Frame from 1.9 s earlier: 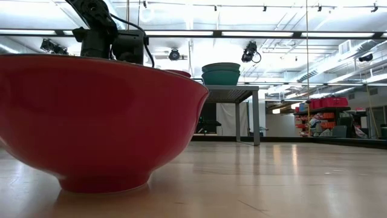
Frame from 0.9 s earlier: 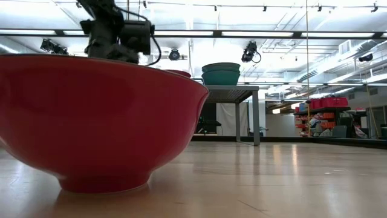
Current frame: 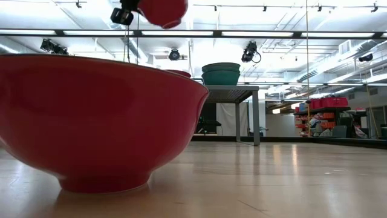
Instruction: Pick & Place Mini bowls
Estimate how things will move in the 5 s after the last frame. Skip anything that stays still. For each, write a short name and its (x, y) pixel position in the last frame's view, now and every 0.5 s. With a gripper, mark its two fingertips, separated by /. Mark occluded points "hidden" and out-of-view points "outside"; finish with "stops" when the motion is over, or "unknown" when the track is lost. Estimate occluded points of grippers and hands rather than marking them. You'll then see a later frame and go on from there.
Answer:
red mini bowl: (162, 8) (164, 0) hidden hidden (170, 23) (175, 41) (174, 55) (171, 60) (171, 68) (172, 75) (171, 75)
robot's left gripper: (150, 17)/(151, 17) outside outside (148, 2)/(148, 1) (156, 29)/(157, 28) (162, 44)/(163, 44) (162, 56)/(162, 56) (158, 61)/(159, 61) (159, 70)/(159, 70) (159, 76)/(159, 76) (157, 78)/(161, 76)

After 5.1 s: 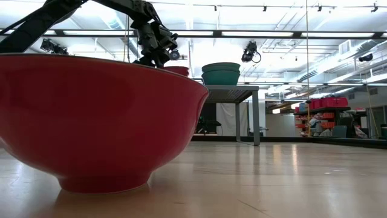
robot's left gripper: (157, 79)/(161, 75) (163, 76)/(168, 70) (163, 75)/(169, 70) (164, 65)/(169, 60) (171, 63)/(172, 62) (172, 65)/(172, 65) (170, 67)/(170, 67) (170, 67)/(170, 67) (171, 67)/(171, 67) (172, 67)/(172, 67) (170, 75)/(170, 75)

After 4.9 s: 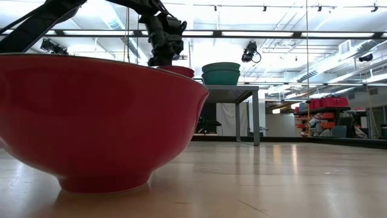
robot's left gripper: (170, 75)/(170, 75) (170, 72)/(170, 72) (169, 58)/(169, 58) (172, 33)/(172, 33) outside outside outside outside outside outside outside

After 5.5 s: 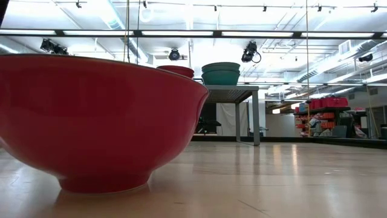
robot's left gripper: outside outside outside (90, 27)/(90, 27) (88, 54)/(88, 54) (108, 57)/(108, 54) (108, 67)/(112, 48) (109, 91)/(116, 73) (76, 127)/(74, 119) (79, 127)/(82, 118) (83, 123)/(85, 116)

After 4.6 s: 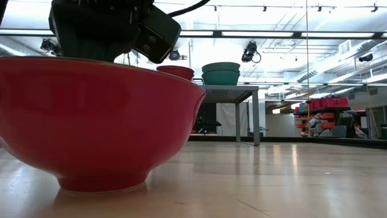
red mini bowl: (96, 121) (96, 121) (94, 120) (86, 124) (109, 32) hidden hidden hidden hidden (174, 4) (180, 25)
robot's left gripper: (81, 126)/(84, 117) (83, 123)/(86, 117) (84, 121)/(85, 118) (80, 111)/(80, 110) (99, 43)/(99, 41) outside outside outside outside outside (169, 26)/(169, 26)

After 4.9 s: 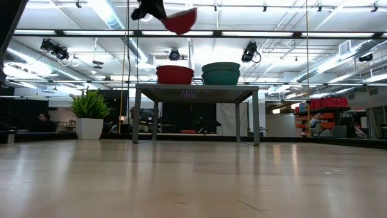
red mini bowl: (180, 22) (181, 38) (176, 45) (175, 54) (174, 62) (174, 69) stops
robot's left gripper: (167, 22)/(167, 21) (169, 40)/(170, 40) (164, 46)/(164, 46) (164, 55)/(164, 55) (163, 63)/(163, 62) (163, 70)/(163, 70) (162, 72)/(163, 71) (161, 73)/(163, 71) (160, 74)/(166, 69) (161, 70)/(167, 64) (163, 64)/(168, 59)

